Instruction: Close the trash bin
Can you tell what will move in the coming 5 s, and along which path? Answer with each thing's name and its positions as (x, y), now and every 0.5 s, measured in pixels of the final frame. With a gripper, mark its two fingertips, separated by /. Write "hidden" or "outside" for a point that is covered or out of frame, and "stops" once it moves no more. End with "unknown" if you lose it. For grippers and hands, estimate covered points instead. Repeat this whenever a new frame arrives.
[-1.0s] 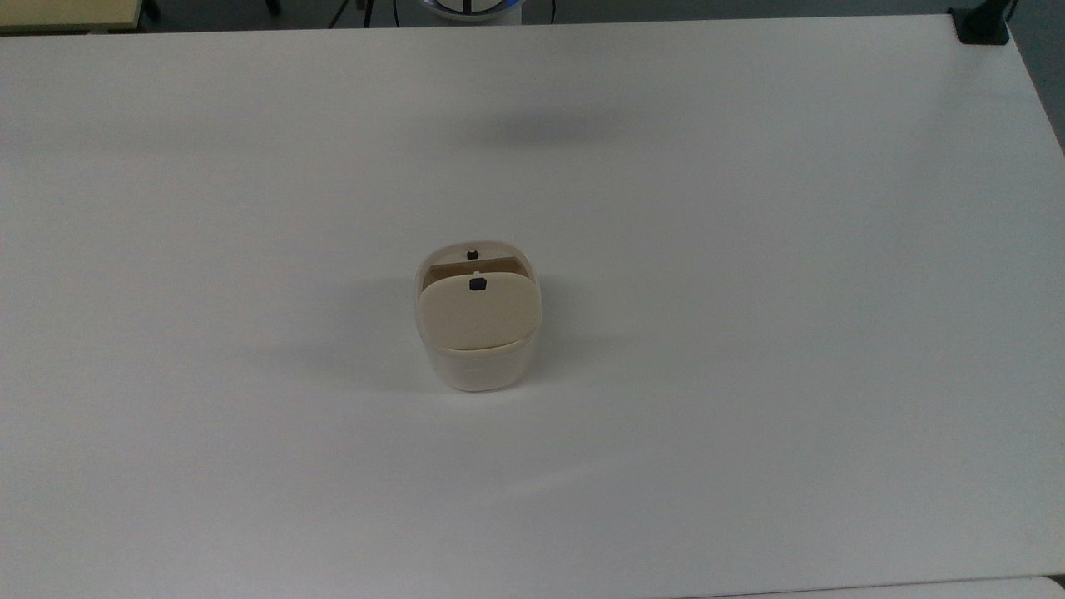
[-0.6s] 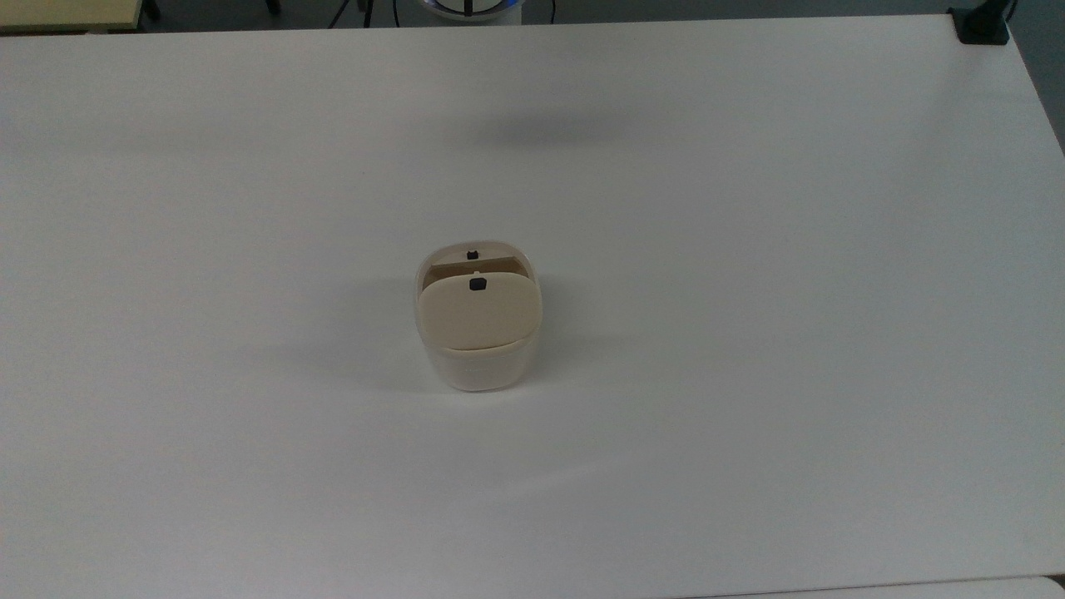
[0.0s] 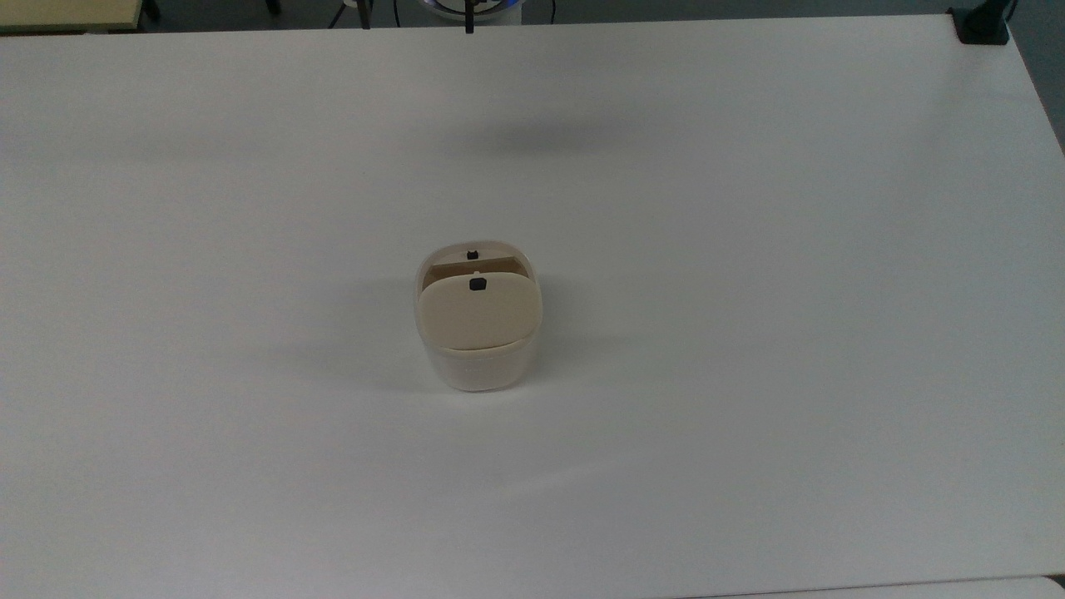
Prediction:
gripper: (375, 31)/(467, 35) (388, 35)/(463, 39) (420, 45)/(443, 46) (431, 68)/(432, 68) (428, 138)/(429, 138) (435, 241)/(436, 242) (464, 300)/(465, 300) (475, 294)/(476, 294) (477, 271)/(478, 271) (484, 286)/(485, 286) (476, 241)/(477, 241)

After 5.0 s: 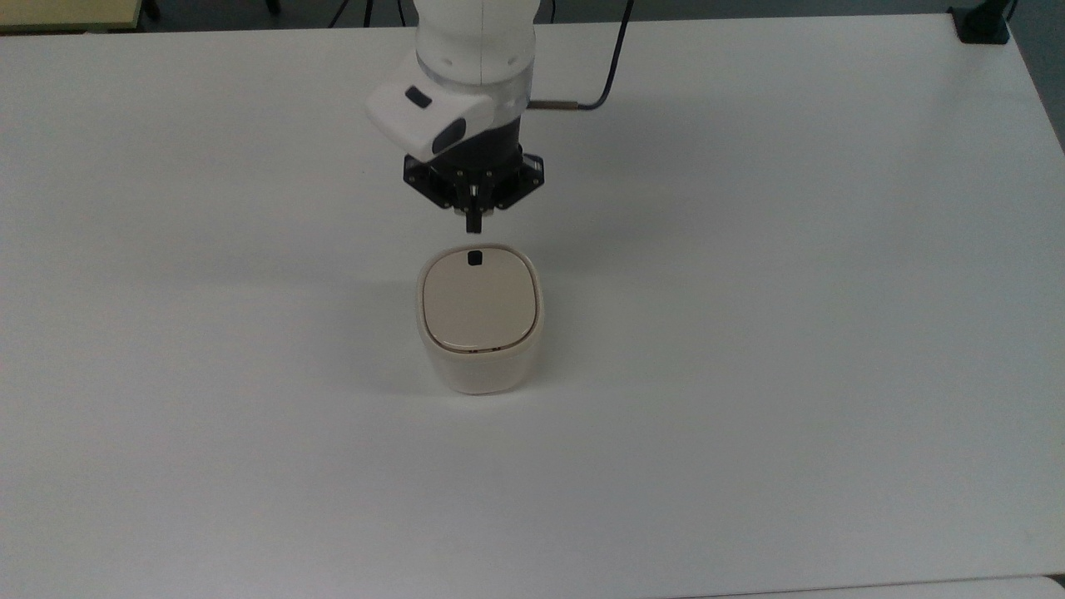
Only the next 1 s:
gripper: (475, 234)/(475, 234) (455, 133)/(456, 133) (447, 97)/(456, 98)

